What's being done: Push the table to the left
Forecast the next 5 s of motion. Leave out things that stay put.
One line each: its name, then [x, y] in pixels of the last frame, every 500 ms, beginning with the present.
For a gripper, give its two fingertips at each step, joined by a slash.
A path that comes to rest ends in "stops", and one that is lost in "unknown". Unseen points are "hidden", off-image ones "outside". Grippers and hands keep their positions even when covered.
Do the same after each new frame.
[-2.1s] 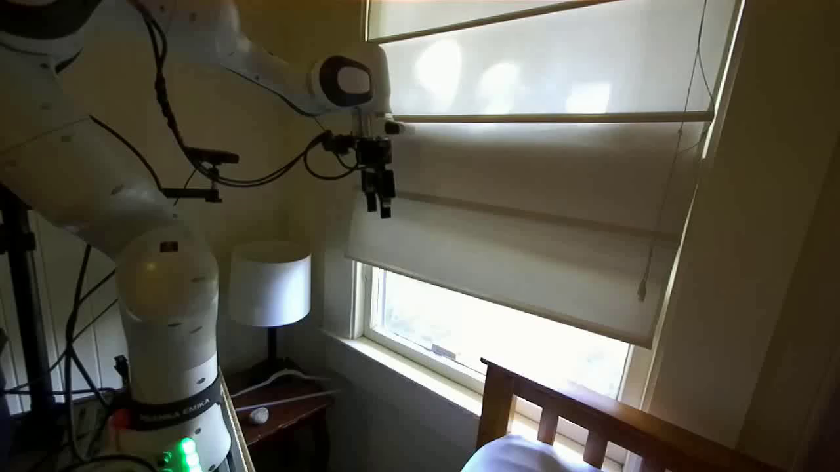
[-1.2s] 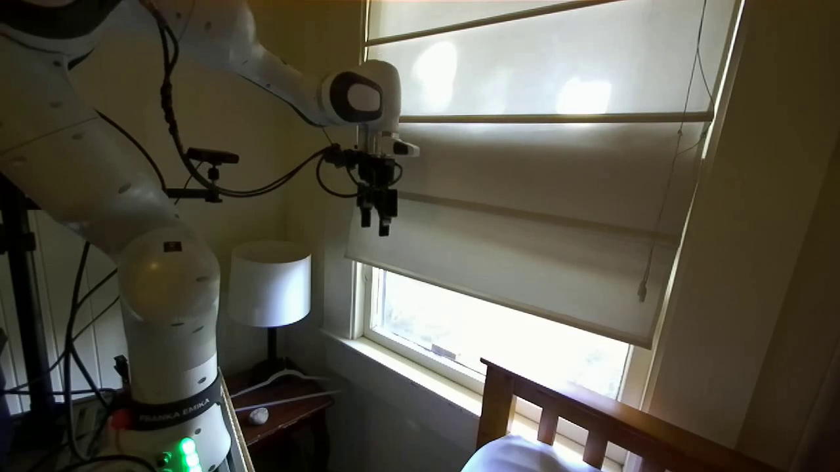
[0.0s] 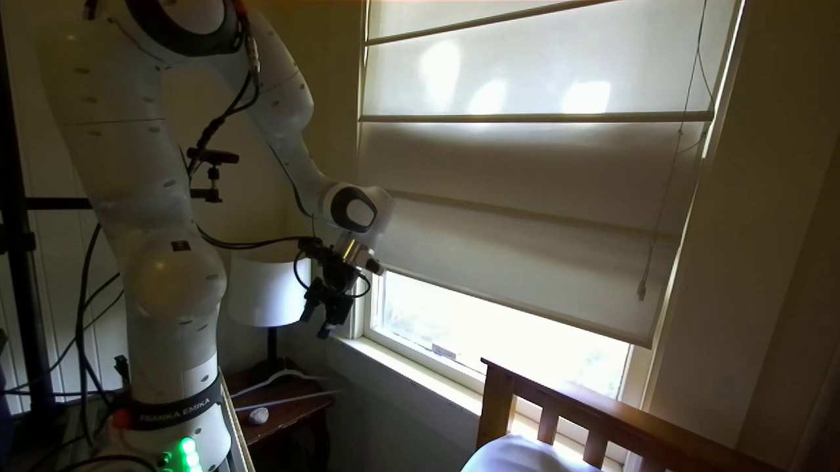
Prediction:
gripper: [323, 335]/[307, 319] [320, 358]/[303, 340] [298, 405]/[284, 382] [293, 418]/[279, 394] [293, 422]/[279, 397] [286, 447]/[272, 421] [278, 461]/[266, 435] outside/[261, 447] [272, 463]/[261, 438] stops

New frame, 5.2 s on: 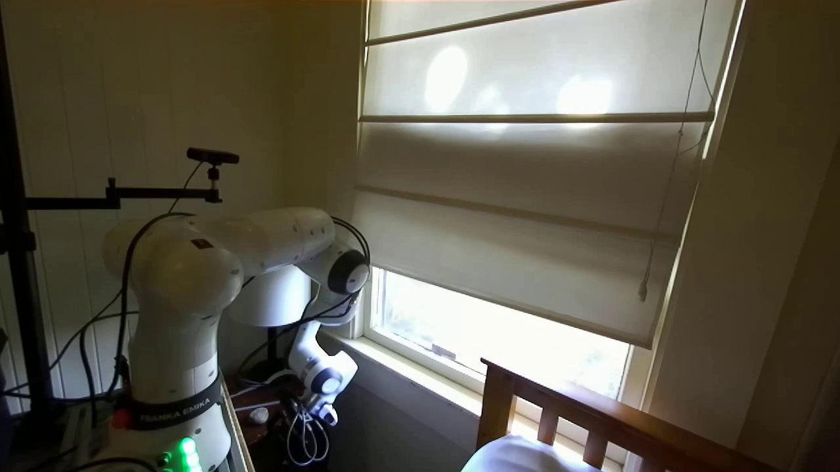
gripper: [279, 464]/[264, 442] [277, 456]/[260, 436] [281, 454]/[263, 435] [309, 447]/[289, 433] [322, 430]/[303, 420] [322, 427]/[303, 416] [314, 429]/[295, 417] [311, 430]/[291, 417] [326, 416]/[306, 409] [337, 407]/[320, 401] [333, 415]/[317, 407]

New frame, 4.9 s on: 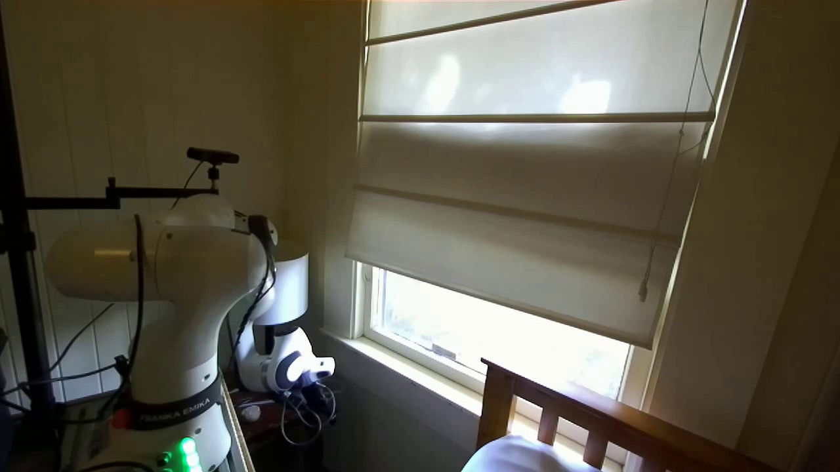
gripper: [334, 415]/[317, 407] [333, 414]/[317, 404] [331, 415]/[315, 404] [331, 415]/[316, 403] [334, 416]/[318, 404] [323, 421]/[307, 408] [325, 417]/[307, 404] [309, 396]/[289, 386] [320, 391]/[300, 383] [331, 393]/[311, 386] [333, 398]/[315, 388]

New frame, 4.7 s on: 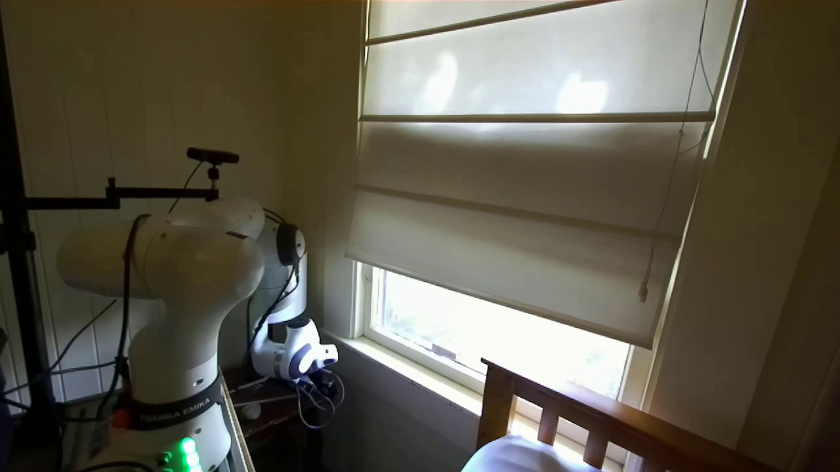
gripper: [331, 395]/[312, 387] [337, 398]/[321, 387] [349, 409]/[334, 398] [339, 421]/[323, 410] [323, 421]/[309, 408] [320, 413]/[307, 398] [309, 397]/[297, 381] [337, 404]/[322, 390] [335, 417]/[319, 405] [332, 417]/[316, 405] [323, 418]/[308, 406]

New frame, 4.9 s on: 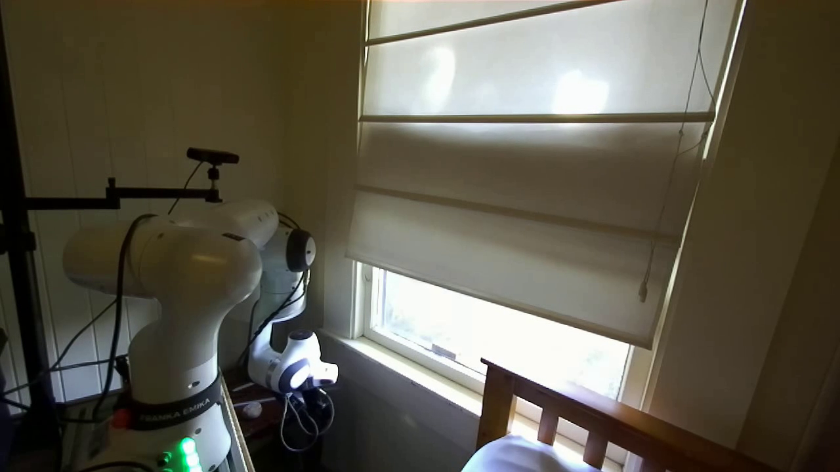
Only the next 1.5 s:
gripper: [324, 418]/[309, 405] [319, 419]/[303, 406] [315, 418]/[300, 402] [305, 408]/[291, 391]

